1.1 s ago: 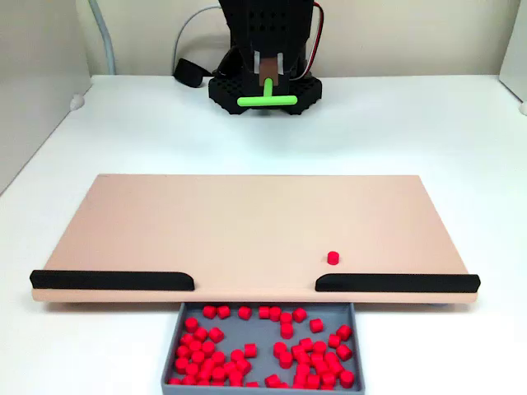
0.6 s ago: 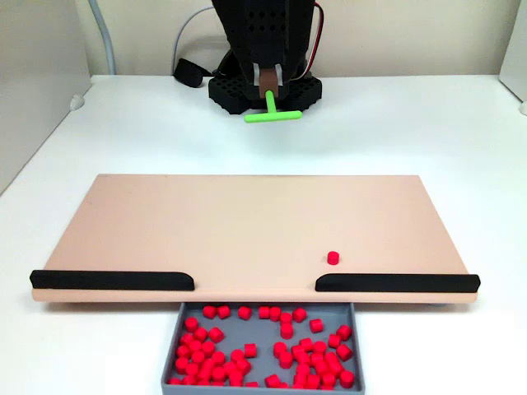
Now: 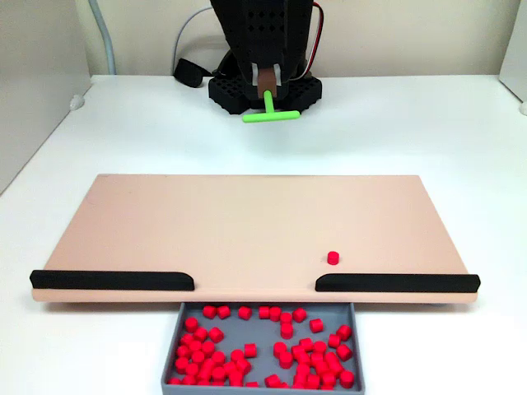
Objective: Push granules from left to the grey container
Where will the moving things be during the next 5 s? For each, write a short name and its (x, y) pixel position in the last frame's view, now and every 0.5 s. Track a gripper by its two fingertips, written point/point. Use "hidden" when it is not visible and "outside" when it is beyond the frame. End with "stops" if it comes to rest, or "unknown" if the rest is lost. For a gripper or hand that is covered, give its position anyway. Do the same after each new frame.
green T-shaped pusher with brown handle: (269, 97) (268, 97) (282, 97) (283, 100) (298, 99) (334, 97) (375, 145) (406, 189) (413, 213) (399, 230) (385, 247)
gripper: (257, 78)/(267, 77) (257, 78)/(266, 78) (270, 78)/(279, 77) (273, 80)/(282, 79) (301, 76)/(310, 77) (354, 73)/(362, 76) (407, 126)/(414, 131) (456, 178)/(461, 183) (465, 208)/(470, 214) (445, 226)/(449, 233) (431, 233)/(434, 240)

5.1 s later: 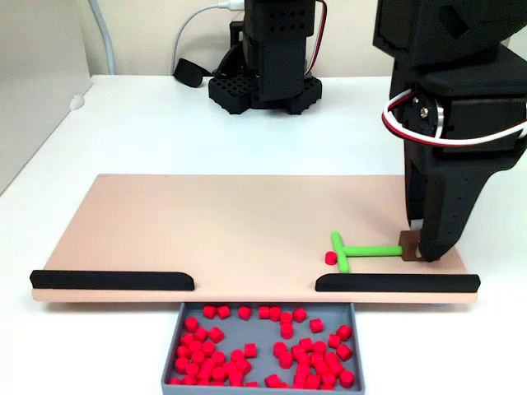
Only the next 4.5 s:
green T-shaped pusher with brown handle: (382, 250) (367, 250) (352, 247) (336, 251) (309, 261) (290, 267) (299, 170) (296, 133) (280, 126) (263, 129)
red cylindrical granule: (331, 258) (319, 258) (305, 258) (290, 263) (260, 273) (229, 325) (223, 349) stops
gripper: (426, 234)/(429, 241) (411, 232)/(414, 240) (392, 229)/(397, 237) (370, 232)/(376, 240) (345, 236)/(351, 242) (313, 240)/(323, 245) (312, 146)/(325, 148) (290, 96)/(300, 95) (264, 113)/(275, 113) (257, 113)/(268, 113)

